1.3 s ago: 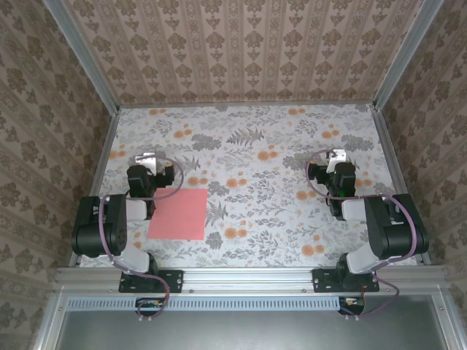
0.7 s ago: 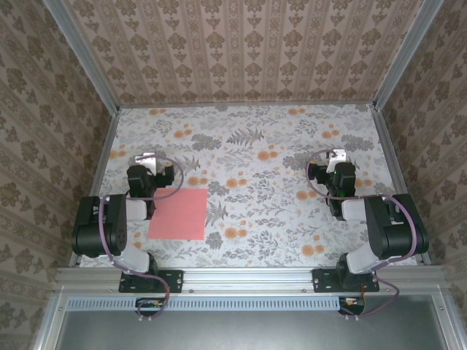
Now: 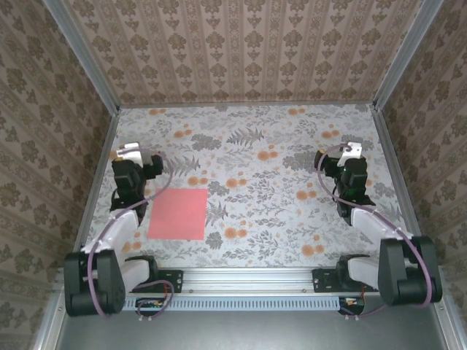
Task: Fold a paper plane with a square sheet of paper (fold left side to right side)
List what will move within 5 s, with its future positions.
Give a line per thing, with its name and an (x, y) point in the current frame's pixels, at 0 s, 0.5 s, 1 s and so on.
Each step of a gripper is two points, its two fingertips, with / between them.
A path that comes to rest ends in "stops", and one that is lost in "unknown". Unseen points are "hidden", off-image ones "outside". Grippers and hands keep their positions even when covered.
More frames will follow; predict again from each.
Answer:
pink paper sheet: (179, 213) (183, 211) (187, 209) (190, 206) (204, 199) (217, 192) (230, 184) stops
robot's left gripper: (126, 157)/(153, 153) (145, 177)/(158, 173) (188, 208)/(189, 208) (204, 202)/(204, 202) (235, 187)/(235, 187) (241, 183)/(243, 182) (218, 170)/(222, 169) (210, 187)/(214, 185) (211, 191)/(214, 190) stops
robot's right gripper: (322, 151)/(349, 154) (320, 157)/(344, 166) (308, 167)/(331, 176) (307, 167)/(330, 176) (305, 168)/(329, 176) (300, 171)/(324, 178) (278, 172)/(302, 176) (247, 167)/(271, 167) (235, 171)/(258, 169) (234, 175)/(257, 171) (230, 182)/(247, 179)

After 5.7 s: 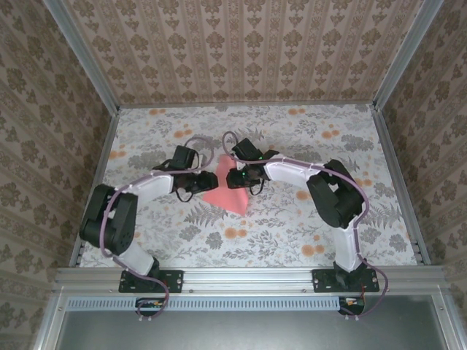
pink paper sheet: (231, 184) (233, 175) (235, 166) (236, 163) (240, 163) (236, 195) (235, 195) (239, 195) (244, 192) stops
robot's left gripper: (208, 186)/(216, 185) (189, 160)/(202, 157) (202, 143)/(209, 150) (220, 153)/(221, 154) (220, 160)/(220, 160) (218, 189)/(218, 189) (216, 190)/(216, 190) (223, 184)/(231, 181) (239, 183)/(246, 180) stops
robot's right gripper: (231, 184)/(238, 183) (233, 168)/(238, 166) (234, 166)/(236, 164) (236, 166)/(238, 162) (259, 165)/(273, 160) (264, 182)/(274, 182) (254, 193)/(258, 193) (253, 195)/(257, 195) (256, 189)/(262, 190) (248, 184)/(256, 186) (251, 187)/(251, 187)

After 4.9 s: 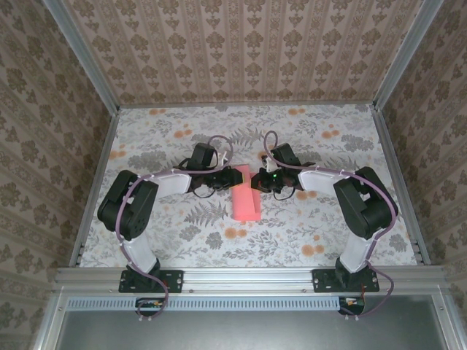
robot's left gripper: (241, 183)/(244, 181) (229, 186)/(239, 183) (235, 193)/(244, 191) stops
robot's right gripper: (250, 187)/(250, 187) (256, 190)/(257, 190) (258, 193)/(258, 193) (260, 189)/(267, 191) (274, 181)/(289, 184) stops

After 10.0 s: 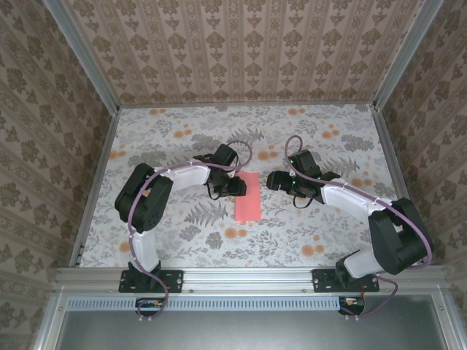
robot's left gripper: (234, 195)/(242, 195) (234, 195)/(242, 195) (234, 195)/(242, 195) (234, 195)/(242, 195) (234, 195)/(242, 195) (233, 194)/(244, 194) (236, 180)/(243, 180) (243, 193)/(247, 193) (237, 197)/(240, 197) (230, 193)/(233, 193) (243, 199)/(246, 199)
robot's right gripper: (270, 182)/(288, 187) (270, 183)/(288, 187) (269, 184)/(286, 188) (255, 191)/(259, 192) (254, 196)/(256, 196) stops

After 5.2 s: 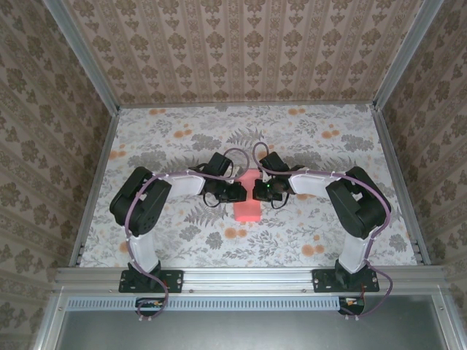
robot's left gripper: (243, 200)/(245, 199) (242, 200)/(245, 200) (242, 200)/(245, 200) (242, 200)/(245, 200) (241, 204)/(244, 203) (239, 212)/(242, 212) (236, 221)/(239, 221) (230, 208)/(235, 207) (239, 203)/(244, 202) (241, 207)/(245, 206) (241, 207)/(245, 206)
robot's right gripper: (255, 198)/(256, 198) (255, 194)/(256, 194) (247, 187)/(247, 187) (248, 188)/(248, 188) (248, 188)/(248, 188) (248, 188)/(248, 188) (248, 188)/(248, 188) (248, 188)/(248, 188) (248, 188)/(248, 188) (248, 187)/(248, 188) (252, 176)/(255, 176)

